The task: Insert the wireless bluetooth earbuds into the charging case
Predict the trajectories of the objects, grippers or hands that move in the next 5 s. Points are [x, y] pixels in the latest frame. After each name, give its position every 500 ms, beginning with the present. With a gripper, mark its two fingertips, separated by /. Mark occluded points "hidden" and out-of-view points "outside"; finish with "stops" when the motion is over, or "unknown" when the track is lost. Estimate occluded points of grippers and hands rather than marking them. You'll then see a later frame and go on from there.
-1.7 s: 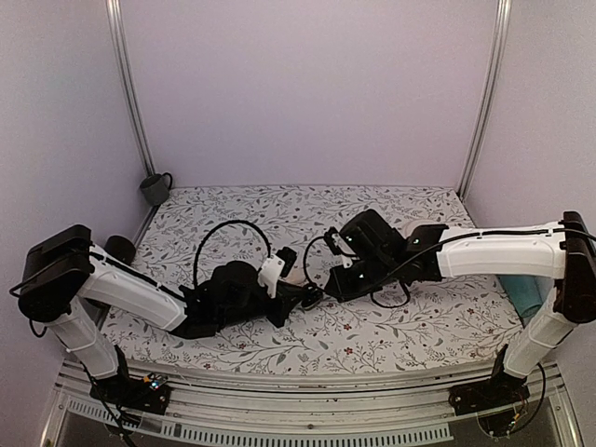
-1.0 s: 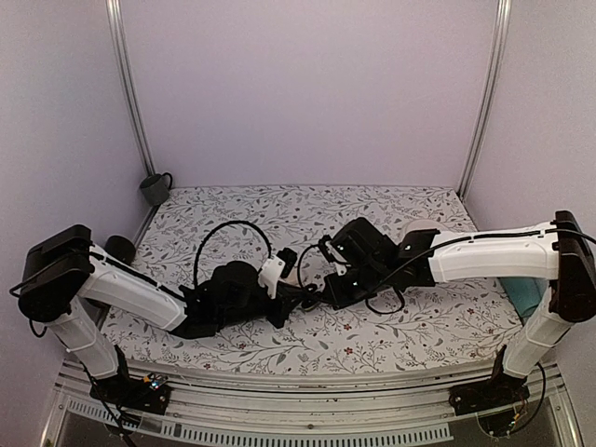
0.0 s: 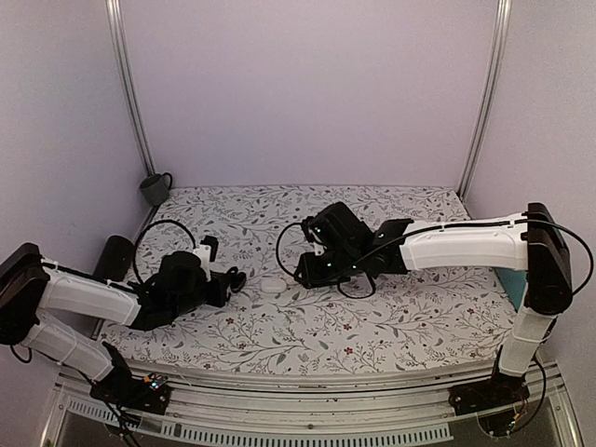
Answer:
black earbud charging case: [237, 280] [229, 285] [252, 296] [253, 292] [221, 277] [211, 273] [211, 272] stops
black wireless earbud: [238, 281] [233, 294] [243, 310] [256, 320] [256, 320] [256, 320] hidden hidden hidden hidden hidden
robot's left gripper: [226, 277]/[230, 277] [206, 279]/[209, 280] [238, 297]/[242, 297] [258, 291]/[261, 291] [202, 274]/[205, 274] [199, 271]/[202, 271] [201, 271]/[204, 270] [202, 271]/[205, 270] stops
robot's right gripper: [296, 276]/[307, 275] [295, 276]/[305, 274] [307, 286]/[317, 284] [302, 306]/[314, 303] [243, 310]/[255, 303] [246, 317]/[256, 310] [252, 319]/[262, 313] [250, 319]/[258, 314] [248, 315]/[256, 312] [253, 316]/[261, 312] [253, 317]/[261, 313]

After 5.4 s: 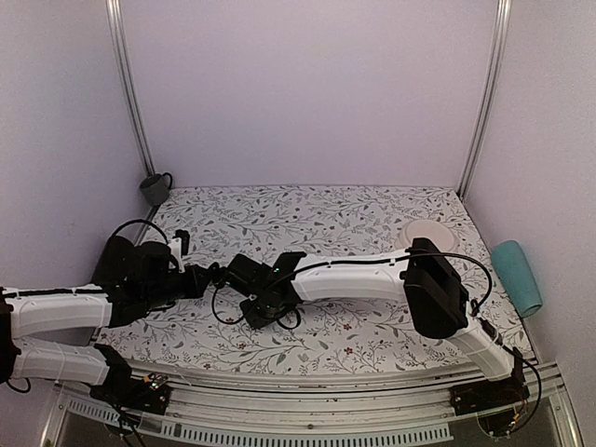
black earbud charging case: [218, 275] [219, 275] [219, 275] [234, 279] [253, 285] [285, 280] [292, 277] [294, 275] [285, 277] [274, 282] [275, 282]
black wireless earbud: hidden hidden hidden hidden [295, 297] [292, 286] [292, 284] [292, 285] [289, 326] stops
robot's left gripper: [209, 274]/[212, 274] [210, 274]/[212, 274] [209, 274]/[212, 273] [215, 276]/[218, 275] [241, 282]/[244, 282] [276, 277]/[279, 278] [285, 277]/[288, 278] [286, 273]/[289, 274] [276, 273]/[279, 273] [261, 281]/[264, 282] [265, 279]/[268, 280]
robot's right gripper: [256, 319]/[266, 315] [256, 319]/[265, 315] [253, 318]/[262, 315] [263, 317]/[267, 315] [295, 297]/[298, 296] [292, 286]/[295, 287] [290, 278]/[291, 279] [292, 282]/[293, 283] [301, 292]/[304, 293] [292, 293]/[307, 296] [282, 285]/[297, 290]

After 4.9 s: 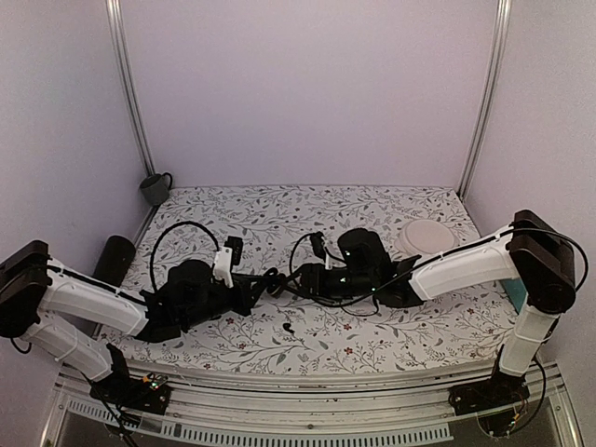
robot's left gripper: [265, 279]/[267, 280] [267, 276]/[270, 277] [268, 276]/[271, 277] [269, 275]/[272, 276] [262, 269]/[274, 270] [266, 261]/[273, 263] [270, 277]/[276, 278] [276, 276]/[280, 277] [275, 276]/[282, 277] [277, 276]/[279, 276] [272, 280]/[275, 280]
robot's right gripper: [282, 285]/[297, 289] [278, 282]/[291, 287] [278, 282]/[288, 286] [278, 281]/[283, 283] [284, 285]/[291, 288] [284, 283]/[291, 283] [285, 285]/[293, 285] [288, 287]/[296, 286] stops

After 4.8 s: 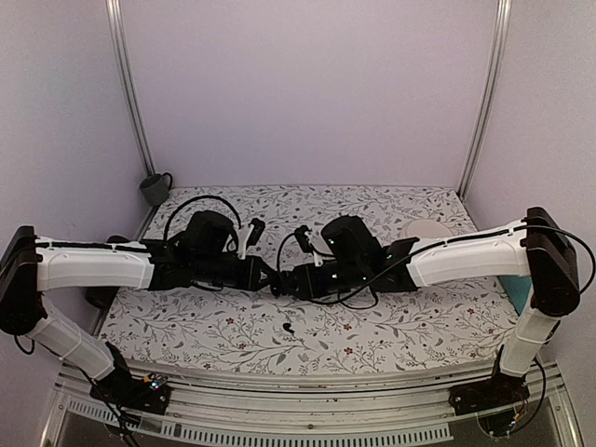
black earbud charging case: [280, 284] [273, 290] [251, 281] stops
robot's left gripper: [274, 277]/[277, 277] [265, 283]/[268, 283] [244, 276]/[247, 276] [238, 278]/[241, 278] stops
robot's right gripper: [281, 288]/[294, 286] [287, 304]/[300, 301] [276, 320]/[284, 318] [280, 320]/[292, 318] [278, 323]/[289, 321] [281, 325]/[292, 323] [285, 326]/[297, 323] [287, 326]/[297, 323] [292, 330]/[306, 327] [302, 329]/[316, 326] [297, 323]/[310, 320]

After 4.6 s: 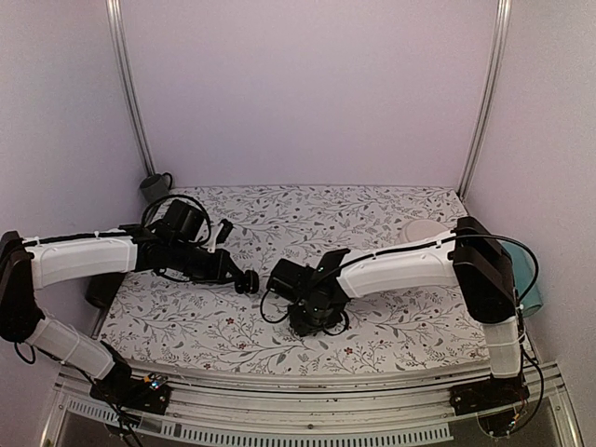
black earbud charging case: [247, 282] [246, 282] [246, 282] [246, 282] [246, 282] [248, 282] [252, 283] [267, 290] [273, 289] [275, 289] [281, 294]
black wireless earbud: hidden hidden hidden hidden hidden hidden [288, 326] [275, 298] [270, 291] [275, 297] [284, 313]
robot's left gripper: [239, 277]/[241, 277] [239, 277]/[241, 277] [239, 277]/[242, 277] [239, 277]/[242, 276] [239, 277]/[242, 276] [239, 277]/[242, 277] [244, 278]/[246, 278] [260, 290]/[263, 290] [267, 283]/[270, 283] [267, 283]/[270, 283] [271, 291]/[274, 290]
robot's right gripper: [303, 328]/[317, 324] [294, 322]/[307, 318] [286, 321]/[296, 318] [286, 323]/[294, 321] [289, 326]/[296, 323] [291, 325]/[296, 323] [294, 320]/[298, 319] [274, 287]/[277, 287] [264, 289]/[267, 289] [271, 295]/[274, 296] [281, 302]/[284, 303]

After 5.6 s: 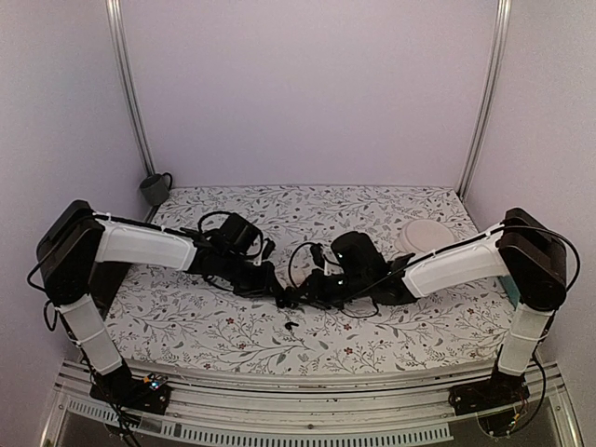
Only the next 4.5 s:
black earbud charging case: [287, 298] [271, 299] [266, 294] [266, 292] [265, 290] [259, 284] stops
robot's left gripper: [279, 293]/[282, 293] [263, 294]/[265, 294] [258, 290]/[260, 289] [258, 287]/[260, 286] [257, 285]/[259, 285] [249, 278]/[252, 278] stops
robot's right gripper: [292, 297]/[294, 298] [291, 326]/[296, 326] [299, 329]/[301, 329] [296, 308]/[301, 308] [280, 322]/[298, 320] [284, 318]/[304, 315] [287, 323]/[312, 317] [300, 326]/[316, 323] [299, 327]/[308, 325] [297, 331]/[306, 328]

